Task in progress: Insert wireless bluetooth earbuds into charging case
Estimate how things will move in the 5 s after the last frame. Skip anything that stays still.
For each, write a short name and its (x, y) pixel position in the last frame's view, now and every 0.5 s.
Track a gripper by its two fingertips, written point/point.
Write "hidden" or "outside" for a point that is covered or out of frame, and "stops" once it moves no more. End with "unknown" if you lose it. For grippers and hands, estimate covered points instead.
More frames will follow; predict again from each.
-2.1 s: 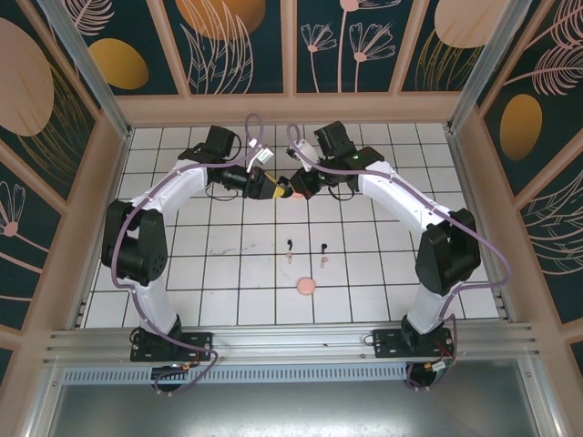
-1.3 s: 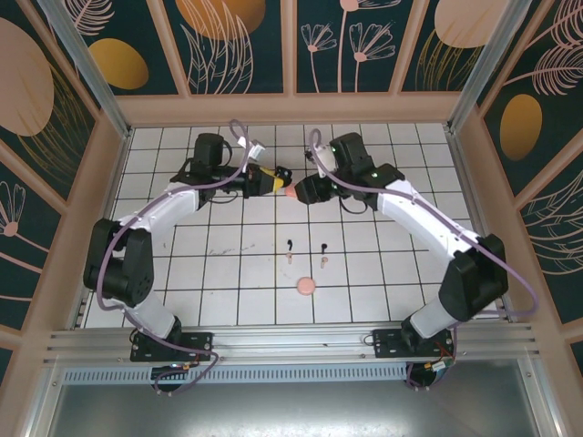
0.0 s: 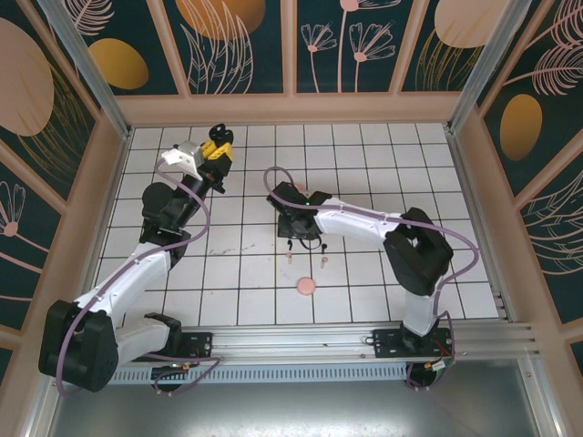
black earbud: (290, 244) (290, 244) (290, 244) (290, 244) hidden hidden (271, 231) stops
robot's right gripper: (285, 229)/(301, 229) (284, 237)/(297, 236) (287, 240)/(295, 239) (286, 239)/(290, 238) (277, 228)/(281, 226) (266, 225)/(274, 220) (259, 214)/(276, 207) (277, 213)/(295, 211) (288, 223)/(304, 225) (264, 215)/(279, 215) (257, 218)/(270, 218)

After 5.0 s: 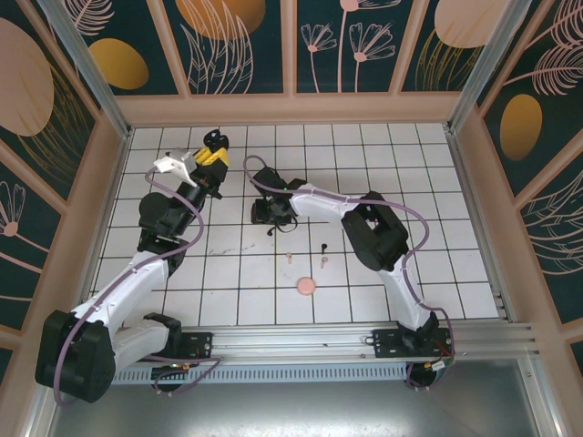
robot's right gripper: (256, 218)/(270, 218) (260, 231)/(273, 231) (262, 230)/(276, 230) (265, 228)/(277, 229) (265, 228)/(274, 229) (267, 231)/(273, 231) (262, 229)/(267, 228) (261, 236)/(267, 232) (256, 235)/(270, 231) (257, 233)/(270, 233) (261, 236)/(271, 236)

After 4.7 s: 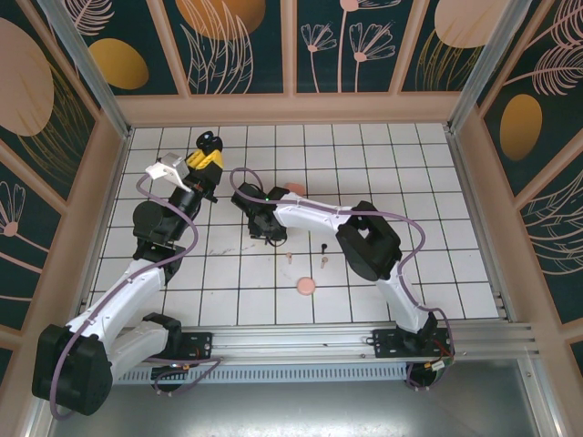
black round charging case: (210, 143) (210, 144) (210, 144) (209, 145) (214, 154) (241, 170) (262, 174) (270, 170) (273, 170) stops
robot's left gripper: (210, 149)/(215, 151) (211, 150)/(215, 152) (211, 150)/(215, 152) (210, 151)/(215, 152) (214, 158)/(218, 161) (239, 175)/(244, 179) (262, 178)/(265, 183) (271, 174)/(274, 178) (273, 174)/(276, 179) stops
robot's right gripper: (259, 233)/(270, 233) (261, 235)/(271, 235) (264, 235)/(271, 235) (268, 232)/(273, 232) (292, 204)/(297, 204) (304, 159)/(309, 159) (287, 148)/(292, 147) (275, 160)/(279, 157) (273, 160)/(278, 157) (273, 161)/(277, 158) (273, 166)/(277, 163)

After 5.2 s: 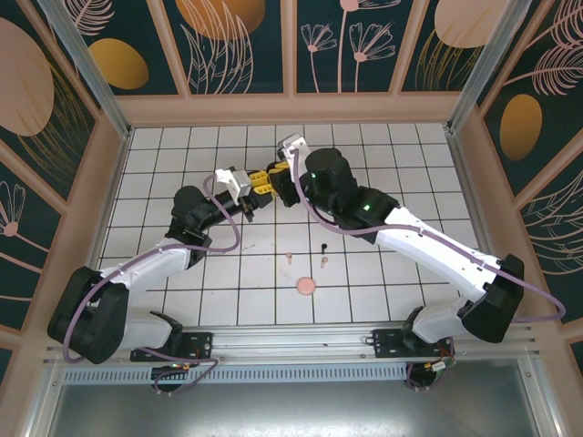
black round charging case: (276, 172) (274, 169) (271, 167) (266, 165) (262, 162) (259, 161) (259, 162) (259, 163) (259, 164) (260, 166) (266, 166)
robot's left gripper: (275, 177)/(278, 182) (273, 175)/(276, 180) (273, 174)/(276, 178) (269, 172)/(273, 177) (260, 166)/(263, 170) (258, 166)/(262, 170) (259, 168)/(263, 172) (259, 168)/(263, 172) (259, 169)/(263, 173) (259, 170)/(262, 174) (260, 176)/(264, 180)
robot's right gripper: (270, 170)/(274, 168) (257, 176)/(273, 164) (286, 143)/(307, 136) (323, 180)/(343, 184) (319, 225)/(334, 229) (313, 239)/(327, 242) (316, 241)/(327, 243) (319, 243)/(328, 244) (322, 243)/(326, 244) (321, 238)/(324, 238) (318, 189)/(321, 190)

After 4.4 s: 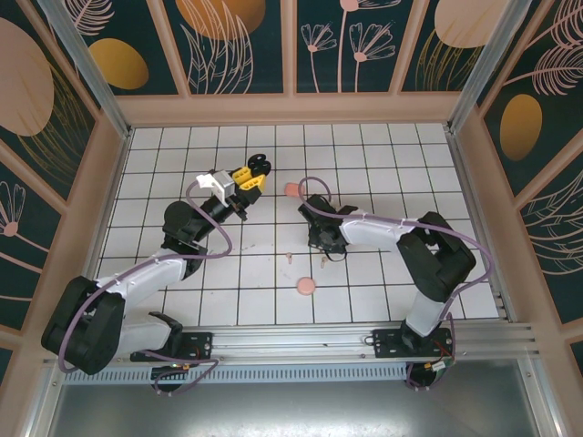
black round charging case: (259, 166) (265, 166) (271, 166) (274, 166) (275, 166) (275, 166) (275, 168) (275, 169) (274, 168) (275, 175) (281, 185)
black earbud: (257, 170) (262, 170) (268, 169) (272, 168) (272, 168) (272, 169) (272, 170) (273, 172) (271, 170) (272, 178) (278, 188)
black earbud: (323, 248) hidden hidden hidden hidden hidden hidden hidden hidden (280, 177) (285, 187)
robot's left gripper: (259, 170)/(263, 174) (260, 175)/(264, 179) (268, 176)/(271, 180) (274, 170)/(277, 175) (275, 171)/(278, 175) (274, 171)/(277, 176) (275, 172)/(278, 177) (276, 175)/(278, 179) (274, 173)/(277, 177) (274, 179)/(277, 184) (279, 189)/(282, 194)
robot's right gripper: (320, 241)/(324, 241) (319, 203)/(322, 204) (315, 136)/(319, 137) (285, 144)/(288, 144) (281, 147)/(284, 147) (279, 151)/(283, 150) (278, 154)/(281, 154) (280, 163)/(282, 163) (276, 159)/(294, 158) (303, 118)/(319, 119) (280, 147)/(283, 147)

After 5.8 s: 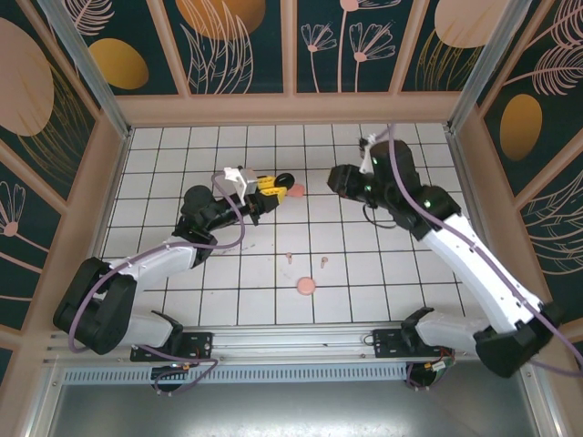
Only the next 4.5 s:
black round charging case: (284, 182) (268, 182) (270, 192) stops
robot's left gripper: (282, 183)/(285, 187) (267, 185)/(270, 186) (269, 195)/(272, 194) (266, 194)/(273, 192) (243, 186)/(257, 182) (217, 159)/(241, 157) (203, 168)/(225, 159) (201, 169)/(222, 160) (198, 173)/(220, 162) (197, 174)/(220, 163)
robot's right gripper: (328, 174)/(336, 176) (337, 230)/(350, 234) (331, 230)/(345, 234) (325, 221)/(343, 225) (320, 229)/(340, 233) (305, 268)/(326, 269) (296, 274)/(318, 276) (291, 277)/(312, 276) (291, 281)/(312, 279) (295, 283)/(310, 281)

